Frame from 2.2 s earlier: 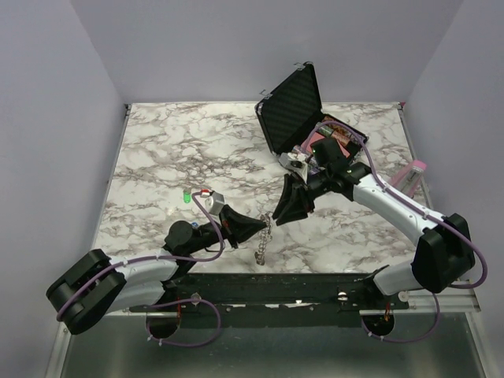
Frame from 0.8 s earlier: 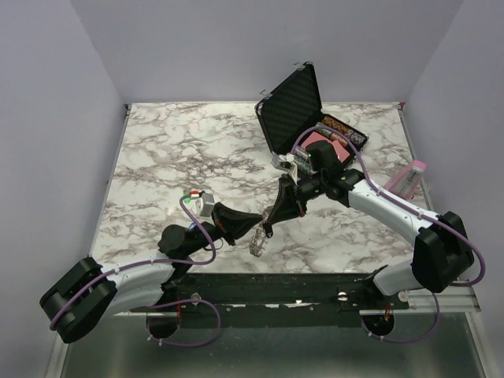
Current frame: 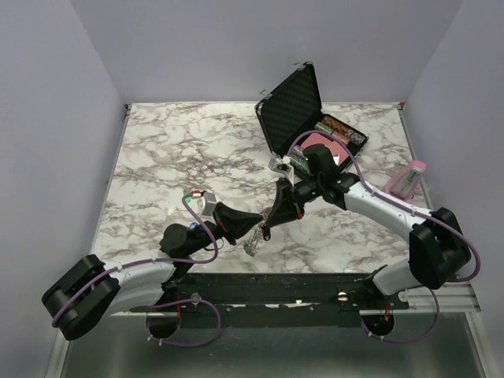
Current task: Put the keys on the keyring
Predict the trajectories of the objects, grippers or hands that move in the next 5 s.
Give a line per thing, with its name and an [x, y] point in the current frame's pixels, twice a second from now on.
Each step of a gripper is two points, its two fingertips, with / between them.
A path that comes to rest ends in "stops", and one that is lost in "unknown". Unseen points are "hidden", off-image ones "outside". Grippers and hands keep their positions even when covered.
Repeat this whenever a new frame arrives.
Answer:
large metal keyring with small loops: [257, 234] [258, 232] [264, 234] [264, 236] [266, 235] [270, 237] [271, 241] [274, 243] stops
black-headed key: [266, 232] hidden hidden hidden hidden [266, 253] hidden hidden [269, 256] [273, 259] [276, 258]
robot's left gripper: [263, 215]/[263, 215] [260, 215]/[260, 215] [266, 215]/[266, 215] [268, 216]/[268, 216] [271, 217]/[271, 217] [271, 216]/[271, 217] [256, 200]/[266, 223] [269, 214]/[274, 231] [278, 220]/[279, 226] [279, 225]/[279, 225] [274, 227]/[274, 227]
robot's right gripper: [266, 225]/[266, 225] [273, 220]/[271, 215] [276, 223]/[273, 218] [275, 223]/[272, 218] [273, 221]/[272, 218] [273, 220]/[273, 220] [276, 223]/[276, 223] [279, 225]/[279, 225] [279, 226]/[279, 226] [279, 227]/[279, 227] [279, 228]/[276, 224]

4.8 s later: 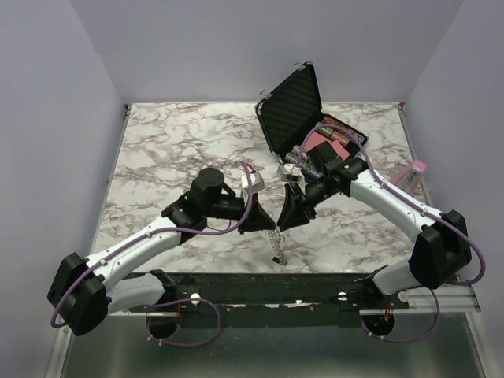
large metal keyring with small loops: [276, 241] [274, 237] [271, 238] [271, 235] [262, 235] [258, 237] [257, 241] [261, 241] [258, 236] [250, 221] [239, 187]
black-headed key: [276, 259] [276, 257] [273, 257] [275, 254] hidden [270, 235] [269, 236] [261, 251] [253, 256] [246, 240] [235, 202]
robot's left gripper: [277, 226]/[277, 226] [273, 224]/[273, 224] [272, 220]/[272, 220] [270, 217]/[270, 217] [270, 215]/[270, 215] [270, 217]/[270, 217] [264, 223]/[264, 223] [266, 223]/[266, 223] [265, 225]/[265, 225] [250, 197]/[250, 197] [243, 160]/[243, 160]
robot's right gripper: [280, 229]/[278, 225] [277, 228]/[275, 224] [275, 226]/[273, 224] [273, 224]/[273, 224] [271, 227]/[271, 227] [270, 228]/[270, 228] [269, 229]/[269, 229] [268, 228]/[268, 228] [268, 228]/[268, 228] [284, 206]/[280, 196] [294, 197]/[295, 185]

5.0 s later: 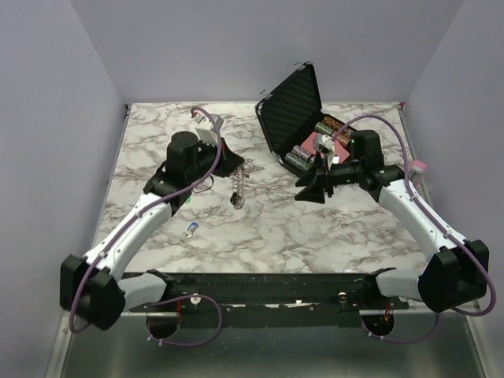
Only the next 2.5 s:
large metal keyring with small loops: [239, 185] [257, 156] [231, 167] [228, 173] stops
black-headed key: [234, 199] [260, 168] [228, 176] [221, 168] stops
key with red tag: hidden hidden [210, 163] [217, 153] stops
robot's left gripper: [244, 158]/[244, 158] [242, 139]/[242, 139] [211, 155]/[212, 154] [182, 150]/[202, 148] [166, 173]/[192, 178] [167, 192]/[192, 198]
robot's right gripper: [295, 197]/[296, 184] [297, 197]/[298, 184] [297, 197]/[298, 185] [300, 199]/[302, 186] [309, 165]/[324, 145] [317, 144]/[338, 136]

